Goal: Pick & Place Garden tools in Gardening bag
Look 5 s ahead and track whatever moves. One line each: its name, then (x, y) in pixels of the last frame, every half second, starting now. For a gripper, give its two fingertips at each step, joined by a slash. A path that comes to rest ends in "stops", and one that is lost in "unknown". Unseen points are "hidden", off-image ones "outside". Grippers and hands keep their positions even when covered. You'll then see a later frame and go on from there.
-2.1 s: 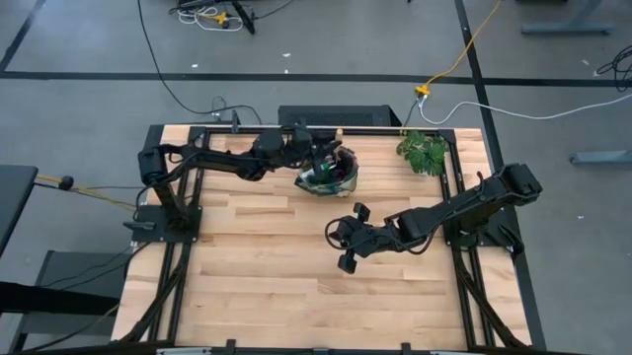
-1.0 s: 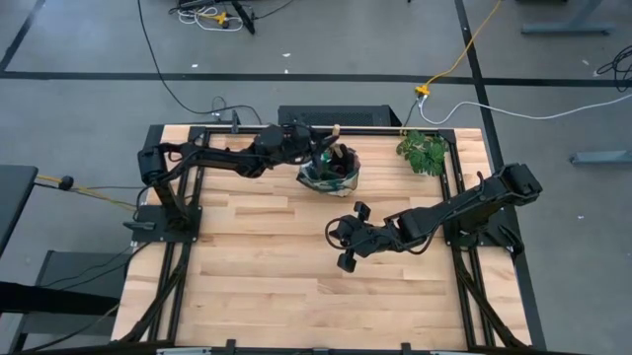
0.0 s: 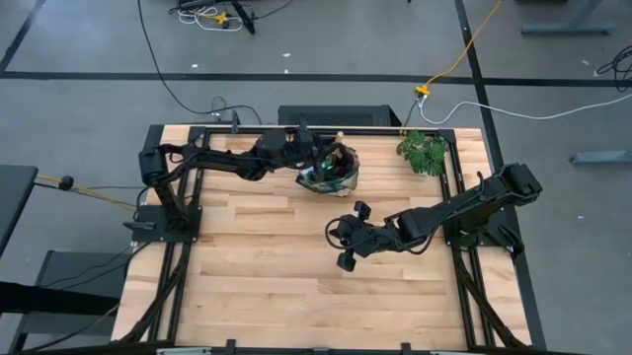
robot's left gripper: (339, 140)/(340, 144) (336, 131)/(338, 135) (334, 129)/(336, 132) (338, 137)/(340, 140) (342, 146)/(344, 149) (343, 148)/(346, 155) (335, 140)/(338, 149) (309, 160)/(311, 169) (278, 176)/(279, 183) (264, 189)/(264, 196) (262, 197)/(262, 204)
robot's right gripper: (330, 233)/(330, 233) (330, 233)/(330, 233) (330, 233)/(330, 233) (330, 233)/(330, 233) (331, 233)/(331, 233) (333, 230)/(333, 230) (334, 224)/(334, 224) (339, 208)/(339, 208) (364, 200)/(364, 200) (378, 200)/(378, 200) (382, 201)/(382, 201)

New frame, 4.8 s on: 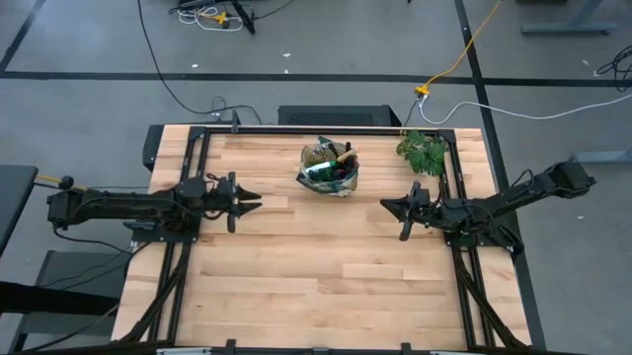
robot's left gripper: (262, 197)/(262, 204) (262, 195)/(262, 202) (262, 196)/(262, 202) (252, 187)/(252, 195) (235, 180)/(235, 187) (235, 185)/(234, 193) (235, 186)/(234, 193) (235, 186)/(234, 193) (236, 186)/(235, 194) (245, 223)/(242, 231) (245, 222)/(242, 230)
robot's right gripper: (380, 202)/(380, 202) (381, 202)/(381, 202) (381, 204)/(381, 204) (396, 190)/(396, 190) (418, 164)/(418, 164) (438, 152)/(438, 152) (432, 155)/(432, 155) (404, 175)/(405, 174) stops

